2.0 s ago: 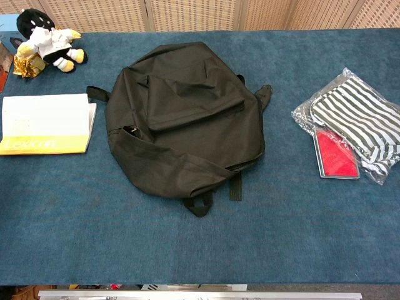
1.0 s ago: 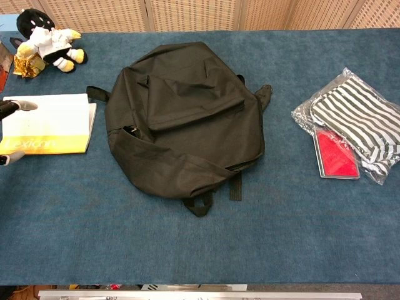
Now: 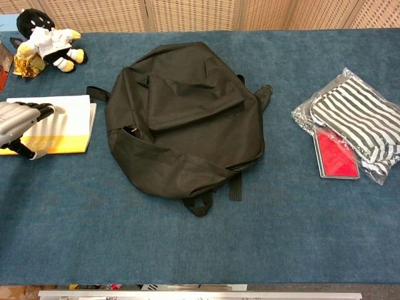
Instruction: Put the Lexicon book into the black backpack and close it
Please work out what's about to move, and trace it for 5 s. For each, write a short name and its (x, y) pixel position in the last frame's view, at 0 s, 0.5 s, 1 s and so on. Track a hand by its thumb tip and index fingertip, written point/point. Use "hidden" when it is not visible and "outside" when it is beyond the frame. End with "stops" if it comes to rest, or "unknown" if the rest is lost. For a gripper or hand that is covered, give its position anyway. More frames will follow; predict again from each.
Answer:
white and yellow Lexicon book: (48, 124) (50, 126) (51, 127) (51, 126) (51, 123) (51, 117) (52, 108) (55, 99) (54, 94) (49, 85) (42, 63)
left robot hand: (45, 152)/(62, 111) (46, 156)/(62, 116) (48, 155)/(61, 115) (50, 154)/(62, 116) (52, 149)/(63, 114) (54, 139)/(63, 111) (54, 125)/(56, 104) (57, 112)/(51, 101) (53, 105)/(46, 98) (44, 92)/(37, 85) (31, 81)/(20, 73)

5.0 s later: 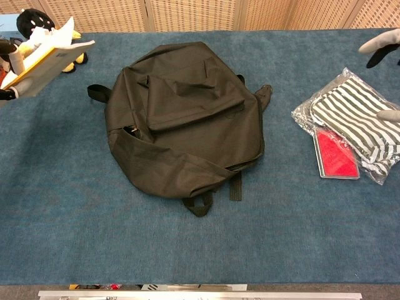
white and yellow Lexicon book: (42, 63) (42, 68) (41, 73) (41, 77) (40, 78) (39, 78) (39, 78) (39, 78) (38, 79) (38, 79) (35, 76)
left robot hand: (31, 81)/(20, 73) (24, 89)/(12, 80) (19, 94)/(7, 87) (21, 100)/(7, 91) (20, 100)/(7, 93) (17, 100)/(4, 92) (19, 99)/(5, 91) (19, 99)/(5, 92) (17, 100)/(3, 92) (17, 100)/(4, 92) (14, 94)/(2, 85)
right robot hand: (377, 115)/(361, 51) (300, 148)/(266, 97) (269, 158)/(235, 118) (252, 168)/(219, 133) (240, 170)/(208, 137) (234, 161)/(205, 130) (238, 151)/(211, 121) (236, 148)/(210, 120) (226, 132)/(205, 113) (223, 120)/(209, 111) (210, 102)/(203, 97)

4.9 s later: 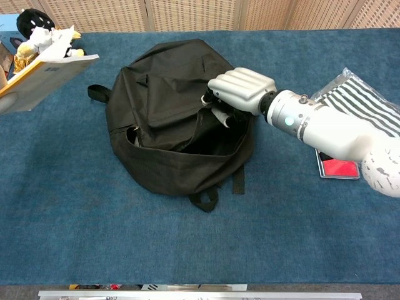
white and yellow Lexicon book: (36, 77) (32, 71) (47, 78) (86, 81) (119, 86) (134, 104) (135, 107) (150, 115) (162, 120) (163, 126) (159, 114)
black backpack: (180, 118) (180, 119) (181, 112) (179, 105) (177, 100) (175, 100) (173, 100) (172, 100) (170, 99) (169, 99) (166, 99)
left robot hand: (16, 95)/(2, 86) (6, 90)/(0, 80) (23, 100)/(7, 93) (61, 108)/(48, 100) (96, 114)/(84, 106) (111, 131)/(102, 122) (112, 134)/(103, 125) (125, 140)/(117, 131) (136, 144)/(129, 135) (136, 149)/(132, 141) (136, 131)/(130, 123)
right robot hand: (212, 109)/(206, 105) (200, 73)/(193, 67) (199, 35)/(195, 28) (191, 14)/(188, 10) (175, 0)/(175, 0) (160, 0)/(161, 0) (145, 0)/(149, 0) (145, 0)/(149, 0) (146, 0)/(149, 0) (143, 0)/(147, 0) (138, 0)/(143, 0)

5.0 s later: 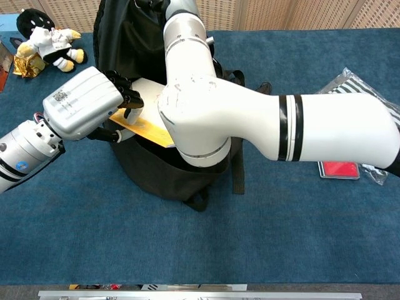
white and yellow Lexicon book: (159, 114) (160, 111) (168, 111) (175, 111) (177, 113) (175, 115) (168, 119) (163, 122) stops
black backpack: (166, 99) (163, 98) (161, 98) (160, 98) (160, 98) (160, 98) (161, 98) (162, 98) (161, 99) (160, 107) (164, 113)
left robot hand: (136, 131)/(130, 123) (137, 127)/(129, 118) (146, 126)/(138, 118) (155, 125)/(148, 117) (159, 127)/(155, 117) (156, 124)/(158, 108) (141, 124)/(149, 101) (105, 123)/(116, 92) (61, 113)/(69, 78) (33, 105)/(37, 68) (21, 102)/(22, 64)
right robot hand: (138, 0)/(143, 0) (136, 0)/(141, 0) (135, 0)/(140, 0) (133, 0)/(138, 0) (133, 0)/(138, 0) (135, 0)/(139, 0) (138, 0)/(142, 0) (145, 0)/(148, 0) (151, 2)/(150, 0) (132, 45)/(134, 10) (119, 83)/(122, 12)

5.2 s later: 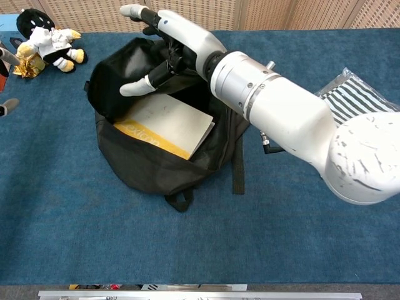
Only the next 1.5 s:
left robot hand: (17, 101)/(18, 63) (17, 99)/(18, 61) (11, 101)/(11, 61) (2, 107)/(0, 67)
right robot hand: (121, 91)/(121, 10) (159, 94)/(148, 5) (260, 74)/(246, 29) (371, 94)/(366, 77)

